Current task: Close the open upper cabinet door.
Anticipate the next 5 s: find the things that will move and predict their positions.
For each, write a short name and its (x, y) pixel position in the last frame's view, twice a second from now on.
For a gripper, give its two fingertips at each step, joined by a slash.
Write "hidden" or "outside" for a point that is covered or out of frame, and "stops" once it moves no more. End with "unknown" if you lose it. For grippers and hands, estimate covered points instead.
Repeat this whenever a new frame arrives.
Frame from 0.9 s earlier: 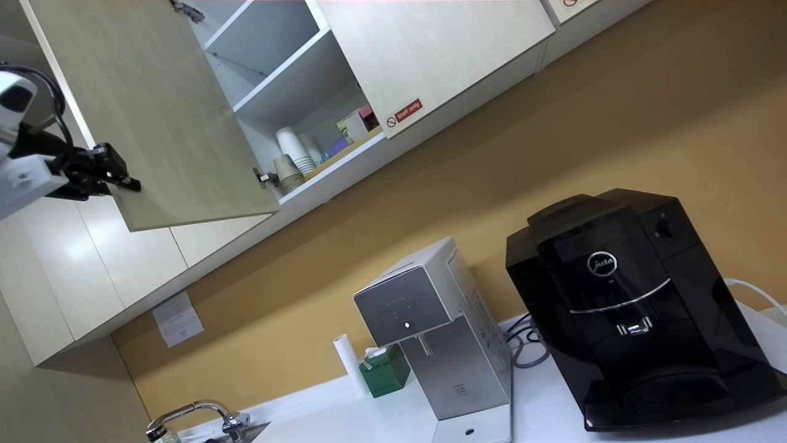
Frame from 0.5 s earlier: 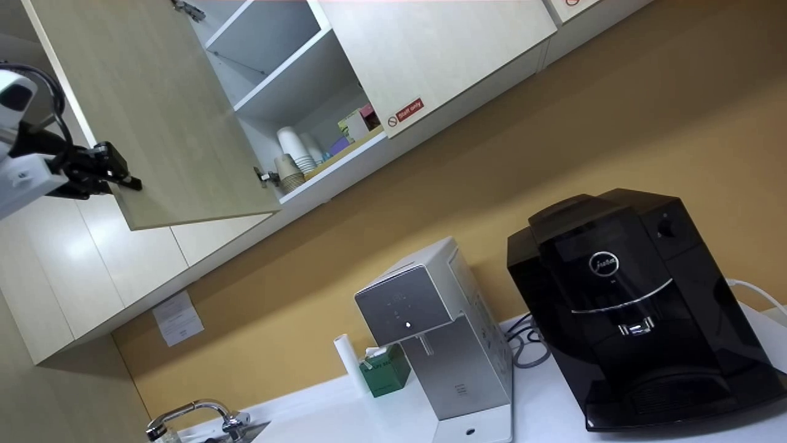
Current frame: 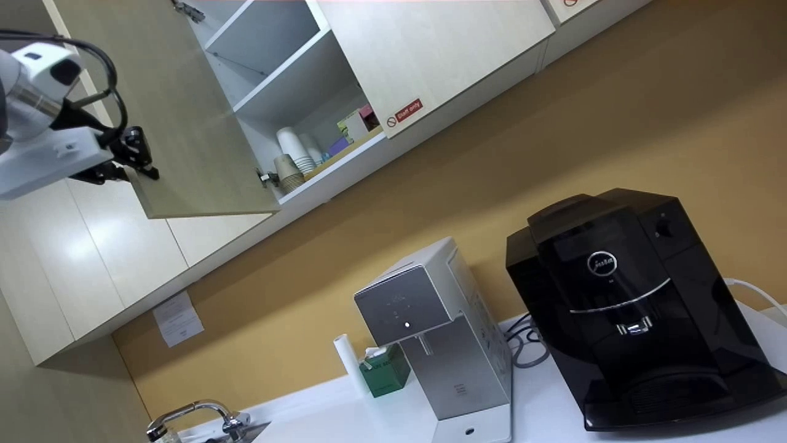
light wood cabinet door: (157, 91) (172, 84) (177, 83) (184, 81) (192, 79) (204, 77) (210, 76) (216, 75) (224, 74) (236, 73) (241, 73)
gripper: (154, 174)/(141, 180) (186, 157)/(171, 162) (193, 153)/(178, 158) (198, 151)/(183, 156) (217, 143)/(203, 147) (243, 134)/(228, 137) (248, 133)/(234, 135) (261, 128)/(248, 131) (272, 126)/(259, 128) (289, 124)/(278, 125) (296, 123)/(285, 124)

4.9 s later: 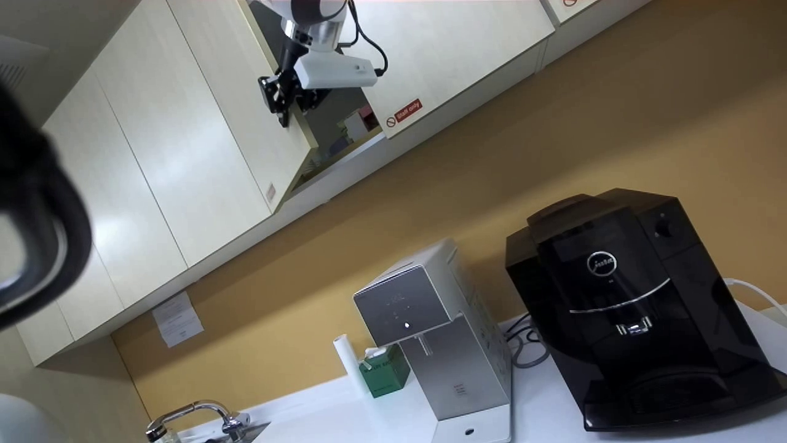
light wood cabinet door: (240, 73) (247, 72) (253, 71) (257, 71) (259, 71) (259, 71) (260, 71) (261, 71) (262, 71) (270, 70) (275, 70)
gripper: (296, 123)/(285, 124) (307, 117)/(296, 118) (322, 113)/(312, 115) (328, 116)/(319, 118) (330, 116)/(321, 118) (330, 108)/(321, 109) (336, 104)/(327, 105) (337, 104)/(329, 106) (339, 106)/(330, 107) (339, 115)/(330, 116) (351, 98)/(331, 101)

